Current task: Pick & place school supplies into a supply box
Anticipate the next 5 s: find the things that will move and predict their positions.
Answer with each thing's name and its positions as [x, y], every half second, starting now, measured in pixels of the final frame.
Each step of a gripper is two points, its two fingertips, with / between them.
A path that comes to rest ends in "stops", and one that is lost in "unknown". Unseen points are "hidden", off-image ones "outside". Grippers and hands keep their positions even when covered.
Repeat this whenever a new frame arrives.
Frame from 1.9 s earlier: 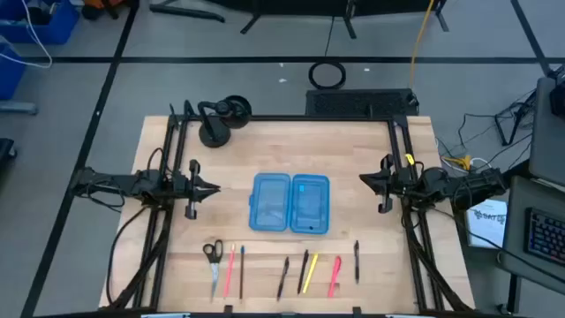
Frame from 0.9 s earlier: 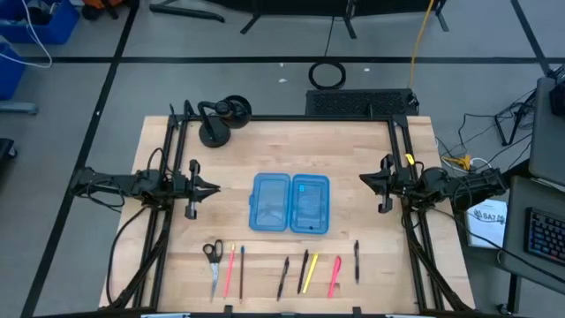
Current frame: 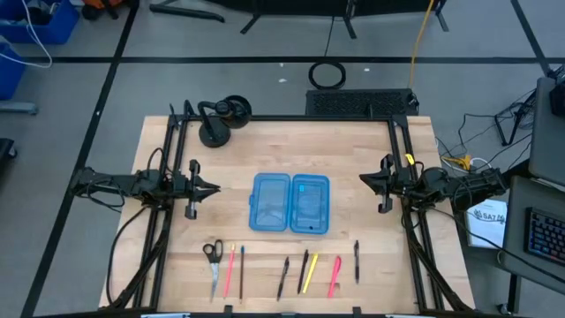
robot's left gripper: [220, 187]/[220, 190] [220, 187]/[220, 190] [220, 187]/[220, 190] [220, 187]/[220, 190] [220, 187]/[220, 190] [220, 187]/[220, 190] [220, 188]/[220, 190] [221, 182]/[221, 184] [231, 190]/[231, 191] [204, 226]/[206, 227] [205, 246]/[211, 248]

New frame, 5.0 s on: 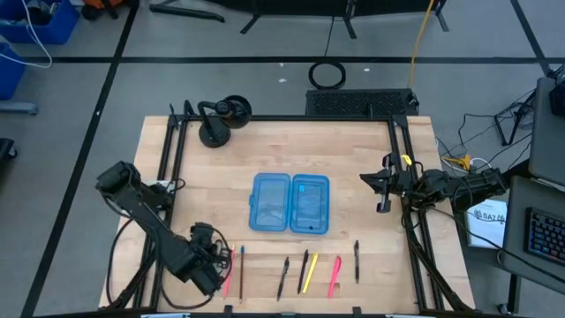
black-handled scissors: hidden [214, 264] [214, 264] [214, 265] [214, 267] [212, 269] [212, 258] hidden [301, 198] [304, 195] [301, 202]
robot's left gripper: [205, 246]/[211, 248] [208, 240]/[222, 242] [212, 247]/[222, 248] [210, 250]/[219, 250] [213, 251]/[222, 252] [216, 249]/[218, 250] [211, 231]/[213, 232] [252, 207]/[254, 208] [303, 182]/[304, 183] [306, 180]/[307, 180] [302, 185]/[303, 185]

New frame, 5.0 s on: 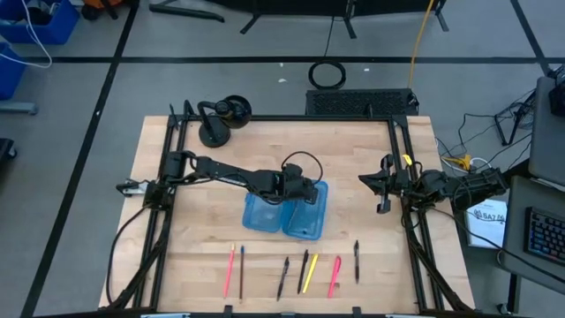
robot's left gripper: [302, 185]/[303, 185] [299, 184]/[307, 188] [306, 206]/[309, 212] [311, 244]/[311, 244] [315, 245]/[315, 245] [315, 235]/[315, 235] [316, 245]/[316, 245] [285, 217]/[285, 217] [250, 205]/[250, 205] [244, 189]/[244, 189] [244, 179]/[244, 180]

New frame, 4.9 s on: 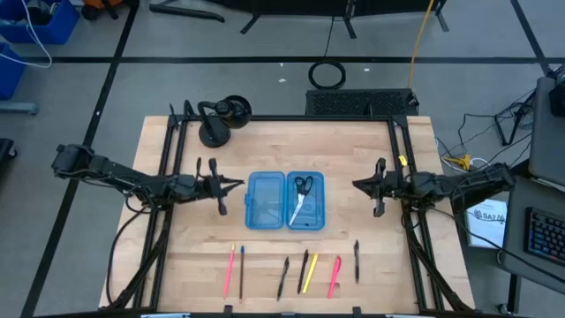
black and grey pen: [357, 261] [357, 261] [357, 261] [357, 261] hidden hidden hidden hidden hidden [320, 198] [313, 185]
robot's right gripper: [355, 179]/[355, 179] [337, 194]/[337, 194] [340, 243]/[340, 243] [349, 265]/[350, 264] [357, 266]/[368, 261] [351, 267]/[360, 264] [363, 267]/[368, 264] [364, 263]/[365, 263] [343, 233]/[344, 232] [320, 195]/[320, 195] [311, 189]/[312, 189]

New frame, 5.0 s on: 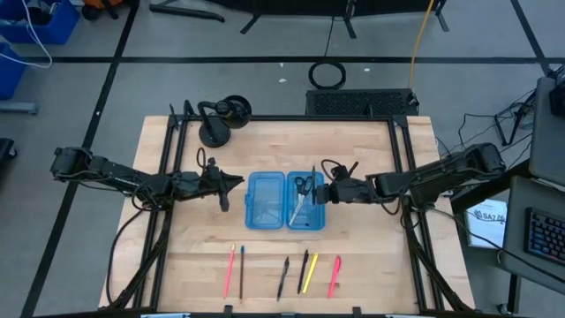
black and grey pen: [313, 185] [308, 192] [303, 198] [298, 204] [299, 204] [300, 203] [301, 201] stops
robot's right gripper: [311, 189]/[312, 189] [305, 190]/[305, 190] [300, 202]/[301, 202] [301, 198]/[302, 198] [303, 200]/[304, 200] [299, 197]/[303, 196] [314, 164]/[318, 161] [338, 180]/[338, 180] [342, 192]/[342, 192] [350, 193]/[350, 193] [349, 195]/[349, 195]

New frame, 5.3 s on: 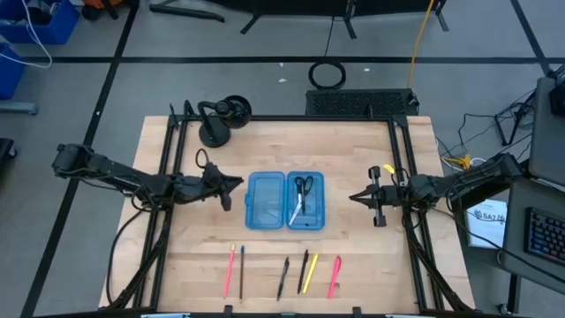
pink pencil: [230, 271] [230, 271] [230, 271] [230, 271] [230, 271] [229, 271] [227, 268] [228, 260] [254, 244] [294, 215] [297, 201]
robot's left gripper: [243, 179]/[244, 181] [219, 213]/[220, 213] [220, 244]/[221, 244] [226, 242]/[236, 245] [228, 244]/[235, 246] [229, 246]/[236, 248] [233, 247]/[234, 247] [233, 238]/[234, 238] [264, 224]/[265, 224] [305, 186]/[306, 187] [300, 167]/[301, 167]

